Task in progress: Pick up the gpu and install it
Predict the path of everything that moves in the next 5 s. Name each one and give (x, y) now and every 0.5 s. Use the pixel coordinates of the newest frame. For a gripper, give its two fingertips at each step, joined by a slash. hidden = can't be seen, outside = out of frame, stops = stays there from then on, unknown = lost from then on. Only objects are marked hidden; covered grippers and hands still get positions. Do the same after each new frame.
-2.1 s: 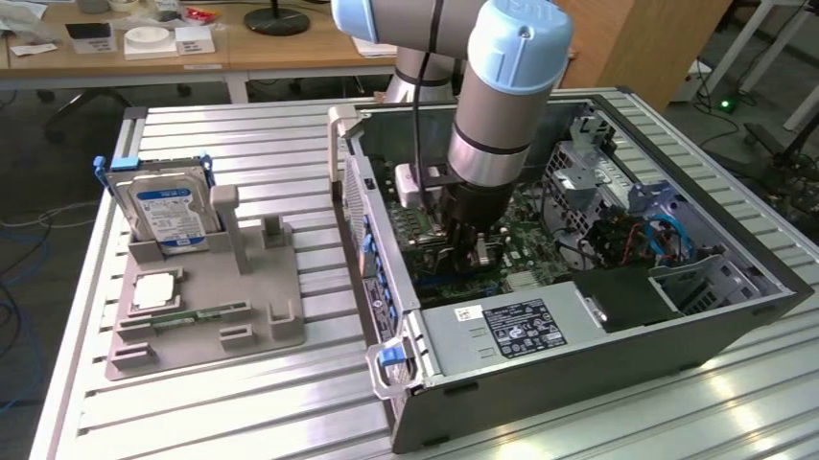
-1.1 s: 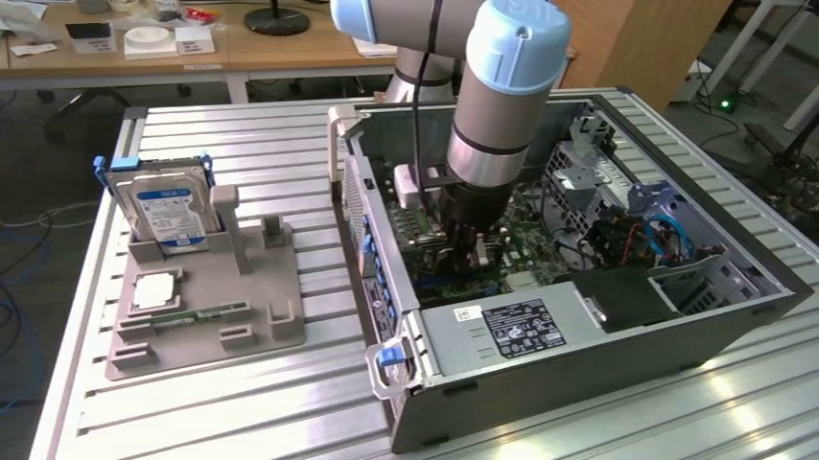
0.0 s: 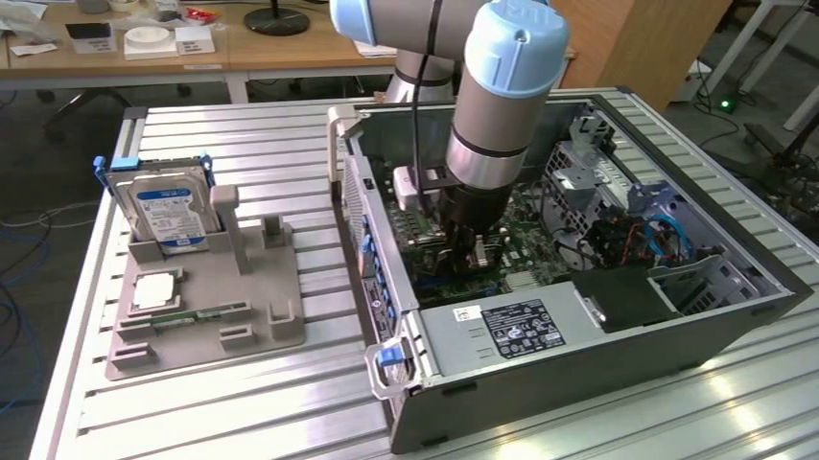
gripper: (449, 265)/(452, 276) (448, 258)/(452, 273) (450, 248)/(455, 263) (453, 236)/(459, 251) (455, 232)/(460, 246) (457, 238)/(458, 241) (457, 239)/(457, 239) (457, 239)/(457, 239) (457, 239)/(457, 239) (448, 241)/(448, 241) (443, 242)/(443, 242)

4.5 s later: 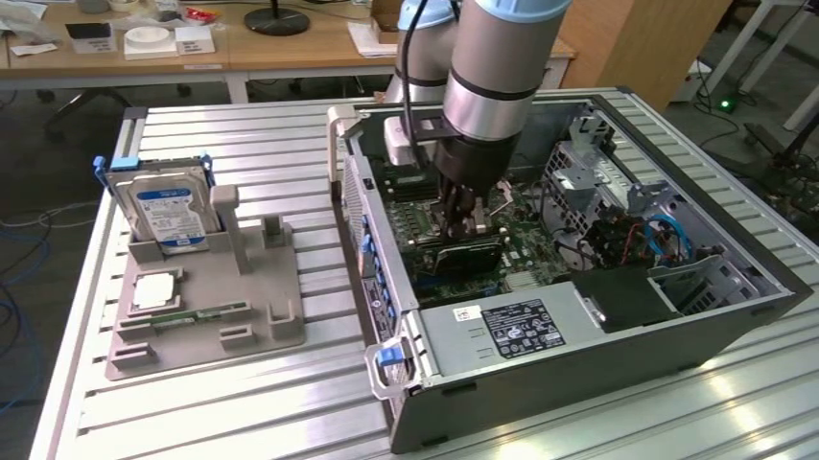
gripper: (448, 241)/(448, 241) (443, 242)/(443, 242) (433, 243)/(433, 243) (421, 244)/(421, 245) (409, 245)/(409, 245) (400, 244)/(400, 244) (399, 245)/(399, 245) (396, 246)/(396, 246) (395, 249)/(395, 249) (405, 254)/(405, 254) (412, 255)/(412, 255)

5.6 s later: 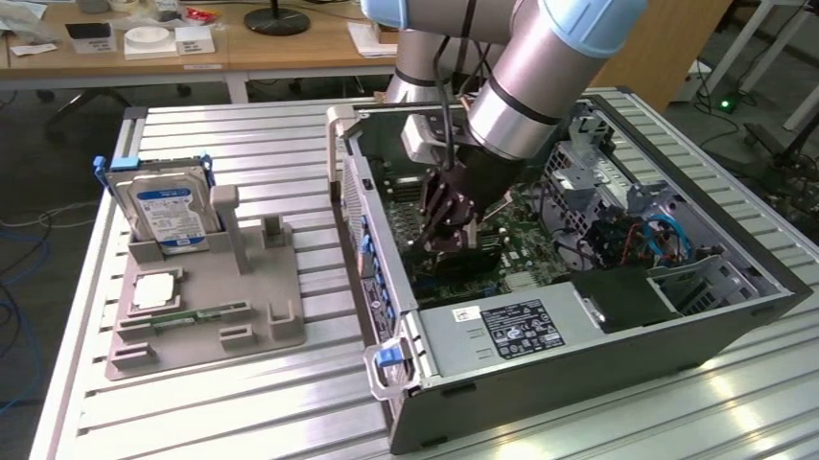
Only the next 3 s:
gripper: (419, 256)/(419, 256) (421, 253)/(421, 254) (423, 251)/(423, 251) (431, 251)/(431, 251) (438, 250)/(438, 250) (445, 249)/(445, 249) (445, 249)/(445, 249)

